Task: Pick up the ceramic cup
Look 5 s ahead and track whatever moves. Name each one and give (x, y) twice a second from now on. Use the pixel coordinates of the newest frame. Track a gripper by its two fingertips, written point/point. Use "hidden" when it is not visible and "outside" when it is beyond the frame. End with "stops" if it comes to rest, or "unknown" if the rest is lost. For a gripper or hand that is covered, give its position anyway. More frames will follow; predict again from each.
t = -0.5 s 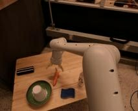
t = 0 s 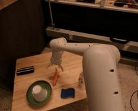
robot's right gripper: (61, 71)/(47, 70) (61, 71)/(47, 70) (61, 71)/(47, 70) (61, 71)/(47, 70) (58, 70)/(43, 69) (50, 72)/(33, 73) (50, 76)/(33, 78) (48, 81)/(30, 84) (46, 85)/(28, 90) (45, 88)/(26, 94) (45, 89)/(27, 95)

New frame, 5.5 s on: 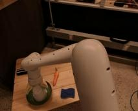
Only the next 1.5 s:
white cup: (39, 94) (39, 94) (39, 94) (39, 86)
robot's right gripper: (45, 89)/(27, 95) (42, 91)/(31, 95) (37, 92)/(35, 93) (36, 87)/(35, 87)

